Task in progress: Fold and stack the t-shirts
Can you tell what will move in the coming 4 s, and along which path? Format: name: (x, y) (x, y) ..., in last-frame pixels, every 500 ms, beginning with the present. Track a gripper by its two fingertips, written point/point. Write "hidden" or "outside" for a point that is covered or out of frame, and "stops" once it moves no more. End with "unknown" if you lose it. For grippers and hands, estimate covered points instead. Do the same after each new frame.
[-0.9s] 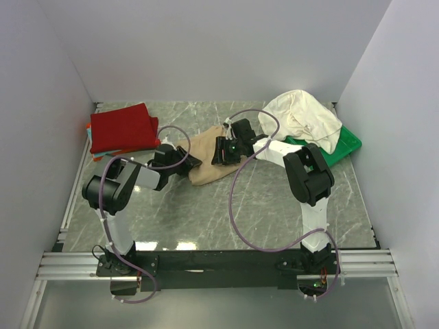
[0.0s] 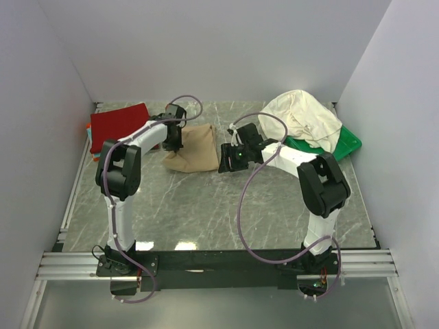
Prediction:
folded tan t-shirt: (193, 149) (176, 143) (163, 135) (148, 126) (134, 121) (122, 122) (117, 125) stops
robot's left gripper: (175, 151)/(175, 151) (161, 136)/(161, 136) (147, 117)/(147, 117) (133, 112)/(133, 112) (117, 111)/(117, 111) (101, 117)/(103, 117) (81, 121)/(103, 112) (134, 135)/(156, 127) (157, 155)/(178, 149)
robot's right gripper: (219, 172)/(230, 170) (220, 173)/(231, 171) (221, 174)/(232, 172) (221, 175)/(231, 173) (221, 175)/(231, 173) (221, 174)/(231, 172) (222, 172)/(233, 170) (229, 166)/(241, 163) (258, 155)/(275, 155)

